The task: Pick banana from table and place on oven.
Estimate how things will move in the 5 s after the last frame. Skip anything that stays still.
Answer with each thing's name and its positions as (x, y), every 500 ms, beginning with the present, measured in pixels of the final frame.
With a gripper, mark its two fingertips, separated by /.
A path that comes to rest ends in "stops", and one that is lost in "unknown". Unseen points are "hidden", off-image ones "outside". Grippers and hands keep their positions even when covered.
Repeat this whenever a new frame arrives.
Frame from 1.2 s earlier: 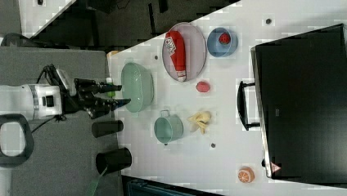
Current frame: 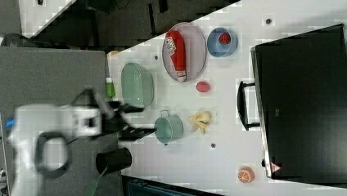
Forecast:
peeled yellow toy banana: (201, 120) (201, 120) (201, 120) (201, 120) (195, 118) (179, 113) (134, 105) (163, 110) (217, 118) (271, 127) (287, 126)
black two-finger robot gripper: (144, 109)/(156, 130) (181, 110)/(193, 128) (190, 111)/(199, 126) (198, 111)/(206, 124) (196, 111)/(203, 120) (181, 108)/(187, 115) (135, 99)/(141, 108) (167, 105)/(173, 114) (223, 115)/(230, 123) (280, 125)/(287, 133) (250, 118)/(259, 130)

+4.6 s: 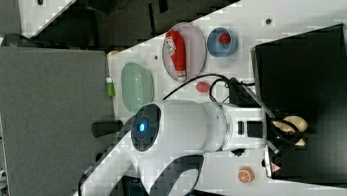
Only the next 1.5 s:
peeled yellow toy banana: (286, 129) (287, 125) (289, 122) (290, 119)
black two-finger robot gripper: (296, 128)/(303, 135) (232, 114)/(242, 128) (169, 100)/(181, 120) (113, 88)/(128, 113)

